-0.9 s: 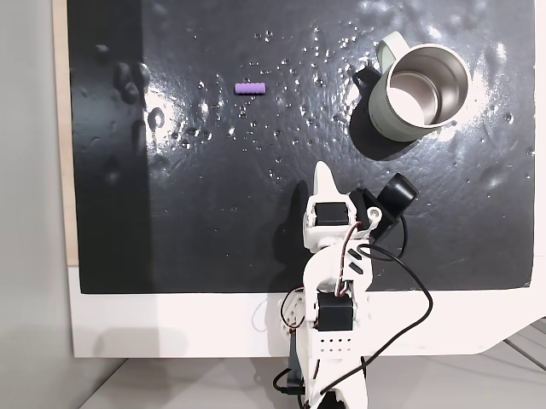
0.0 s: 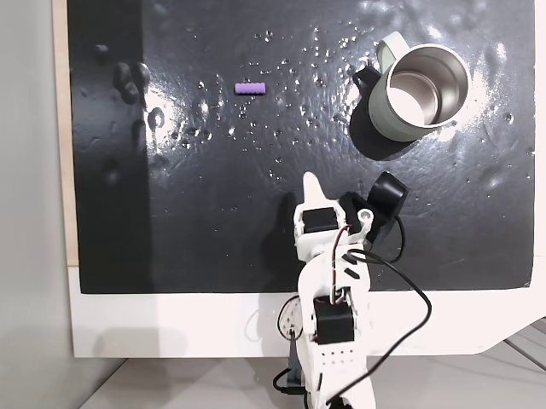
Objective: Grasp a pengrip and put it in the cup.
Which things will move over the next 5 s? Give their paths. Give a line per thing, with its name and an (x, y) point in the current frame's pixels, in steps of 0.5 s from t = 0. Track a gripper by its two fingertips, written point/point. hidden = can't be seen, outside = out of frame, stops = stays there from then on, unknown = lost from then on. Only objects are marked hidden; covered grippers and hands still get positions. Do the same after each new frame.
purple pen grip: (250, 88) (250, 88) (250, 88) hidden hidden hidden hidden hidden hidden (350, 86) (410, 85)
gripper: (317, 175)/(317, 175) (270, 158)/(270, 157) (251, 118)/(253, 90) (250, 94)/(252, 68) (255, 106)/(257, 83) (258, 99)/(259, 84) (261, 91)/(261, 90) (251, 61)/(251, 59) (275, 65)/(275, 63) (372, 89)/(373, 87) (456, 91)/(457, 89)

